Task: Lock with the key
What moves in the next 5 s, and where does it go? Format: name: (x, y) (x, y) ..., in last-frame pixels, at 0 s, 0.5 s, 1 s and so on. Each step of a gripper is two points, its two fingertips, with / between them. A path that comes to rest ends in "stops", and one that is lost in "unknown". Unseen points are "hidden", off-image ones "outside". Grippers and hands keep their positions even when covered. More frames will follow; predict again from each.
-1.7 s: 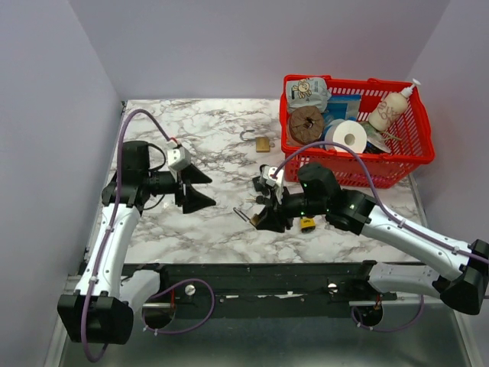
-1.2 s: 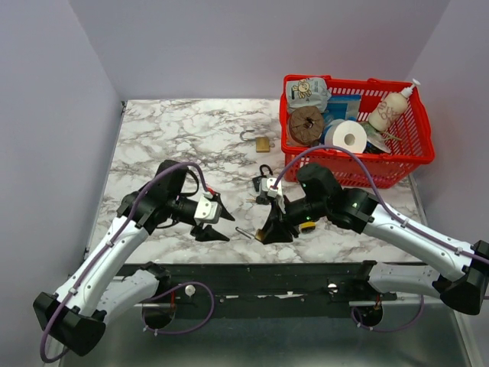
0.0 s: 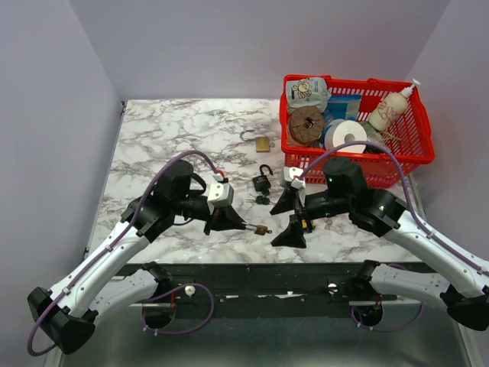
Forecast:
small long-shackle brass padlock: (256, 228) (257, 217) (258, 214) (258, 216) (258, 218) (254, 215) (253, 211) (254, 214) (249, 209) (241, 198) (237, 190)
small silver key: (268, 232) hidden hidden hidden hidden (264, 214) (264, 213) (265, 216) (269, 224) hidden hidden
robot's left gripper: (247, 227)/(247, 227) (249, 213)/(249, 213) (250, 212)/(250, 212) (252, 214)/(252, 214) (256, 217)/(256, 217) (246, 206)/(246, 206) (246, 209)/(246, 209) (248, 211)/(248, 211) (242, 206)/(242, 206) (235, 196)/(235, 196) (230, 190)/(230, 190)
robot's right gripper: (272, 242)/(271, 213) (268, 228)/(267, 209) (265, 217)/(265, 215) (264, 220)/(264, 218) (263, 223)/(263, 222) (270, 213)/(270, 205) (269, 218)/(269, 211) (265, 220)/(265, 218) (269, 226)/(269, 226) (285, 226)/(285, 226) (293, 223)/(293, 223)

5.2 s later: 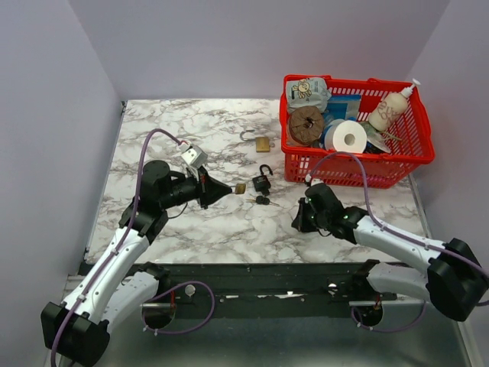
small long-shackle brass padlock: (237, 189) (236, 189) (236, 189) (237, 198) (239, 206) (242, 213) (241, 213) (252, 217) (263, 220) (270, 223) (270, 223)
robot's left gripper: (232, 188)/(232, 188) (231, 188)/(231, 188) (231, 188)/(231, 188) (231, 194)/(231, 194) (236, 211)/(236, 211) (237, 211)/(237, 211) (237, 210)/(237, 210) (225, 196)/(236, 199) (211, 182)/(225, 183) stops
robot's right gripper: (294, 224)/(294, 224) (288, 222)/(288, 222) (285, 224)/(290, 224) (264, 211)/(283, 206) (252, 224)/(260, 196) (242, 227)/(245, 202) (239, 218)/(241, 208) (252, 221)/(255, 215) (262, 226)/(267, 224) (267, 226)/(273, 226) (267, 225)/(276, 226)

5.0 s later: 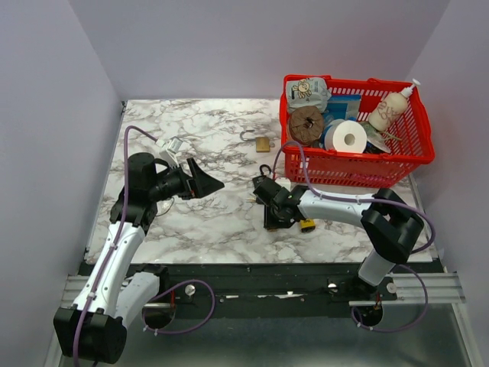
black padlock: (262, 180) (262, 180) hidden (262, 180) (262, 180) (257, 182) (251, 187) (250, 185) (248, 185) (248, 188) (236, 185)
bunch of black-headed keys: (262, 200) (262, 200) (262, 200) (262, 200) (262, 200) (256, 199) (251, 202) (251, 201) (251, 201) (256, 205) (256, 204)
robot's left gripper: (209, 184)/(223, 183) (208, 184)/(222, 183) (209, 183)/(222, 182) (210, 181)/(222, 180) (209, 180)/(222, 179) (209, 180)/(222, 179) (209, 179)/(222, 179) (208, 177)/(221, 177) (207, 177)/(220, 176) (190, 178)/(205, 172) (191, 176)/(202, 175)
robot's right gripper: (267, 225)/(276, 226) (264, 224)/(277, 224) (251, 200)/(273, 193) (252, 189)/(274, 180) (248, 190)/(268, 180) (248, 188)/(259, 182) (240, 196)/(259, 183) (238, 188)/(260, 180) (237, 190)/(259, 184) (240, 194)/(254, 188) (230, 193)/(236, 177)

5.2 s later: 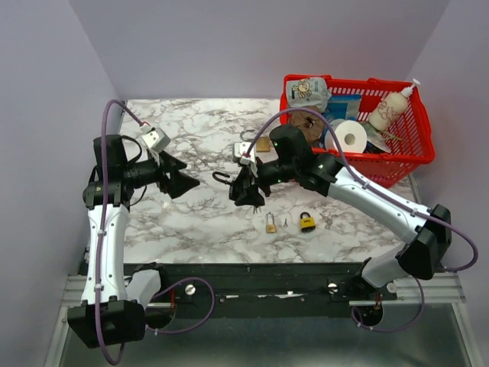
black padlock: (231, 184) (232, 208) (233, 211) (236, 211) (238, 208) (244, 201) (250, 197) (253, 198) (251, 196) stops
bunch of black-headed keys: (256, 203) (260, 218) (260, 223) (261, 222) (264, 218) (267, 208) (270, 205) (273, 207) stops
robot's left gripper: (187, 165)/(199, 181) (208, 195)/(208, 217) (223, 194)/(223, 210) (228, 209)/(228, 209) (229, 209)/(229, 209) (233, 201)/(233, 201) (238, 200)/(238, 200) (240, 200)/(240, 200) (241, 200)/(241, 200) (228, 184)/(232, 198) (228, 188)/(229, 196)
robot's right gripper: (235, 203)/(234, 184) (244, 225)/(238, 209) (244, 227)/(237, 212) (244, 226)/(239, 212) (245, 223)/(240, 202) (259, 214)/(256, 181) (259, 219)/(254, 188) (255, 216)/(251, 200) (253, 212)/(251, 201) (255, 206)/(254, 196) (253, 206)/(252, 197)

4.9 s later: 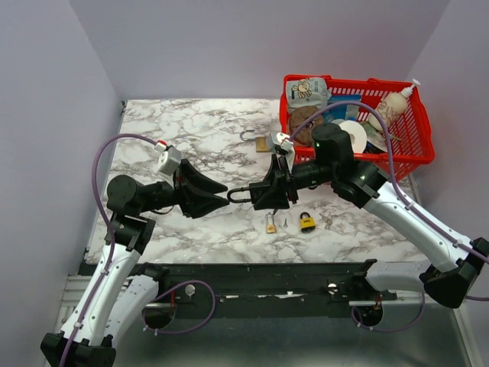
bunch of black-headed keys: (275, 206) hidden hidden hidden hidden hidden (275, 213) (271, 215) (268, 210) stops
robot's left gripper: (228, 188)/(229, 199) (230, 188)/(231, 197) (238, 200)/(238, 201) (239, 201)/(239, 201) (244, 204)/(244, 205) (251, 210)/(251, 210) (244, 205)/(244, 206) (245, 196)/(245, 197) (245, 188)/(245, 188) (240, 183)/(240, 183) (240, 183)/(240, 183)
robot's right gripper: (254, 206)/(253, 197) (252, 207)/(251, 198) (251, 205)/(249, 196) (252, 205)/(250, 196) (253, 210)/(251, 201) (254, 215)/(252, 208) (252, 215)/(250, 207) (250, 216)/(249, 208) (248, 212)/(247, 204) (256, 205)/(256, 189) (264, 201)/(264, 197)

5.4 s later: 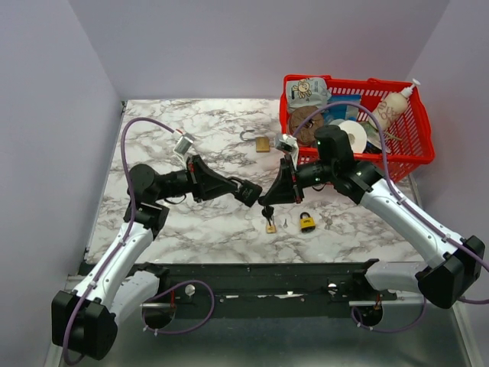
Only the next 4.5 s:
black padlock: (244, 190) (223, 164) (213, 155) (213, 159) (213, 171) (213, 198) (215, 221) (223, 224) (227, 224) (228, 221)
bunch of black-headed keys: (267, 210) (265, 225) (250, 230) (252, 229) stops
robot's left gripper: (236, 183)/(236, 183) (215, 158)/(215, 158) (205, 151)/(205, 151) (206, 155)/(206, 155) (207, 167)/(207, 167) (203, 181)/(203, 181) (215, 215)/(215, 215) (226, 219)/(226, 219) (228, 218)/(228, 218) (229, 213)/(229, 214)
robot's right gripper: (264, 201)/(264, 201) (264, 217)/(264, 217) (249, 225)/(249, 225) (252, 221)/(252, 221) (246, 214)/(256, 213) (240, 206)/(255, 197) (243, 214)/(255, 201) (250, 213)/(263, 202) stops

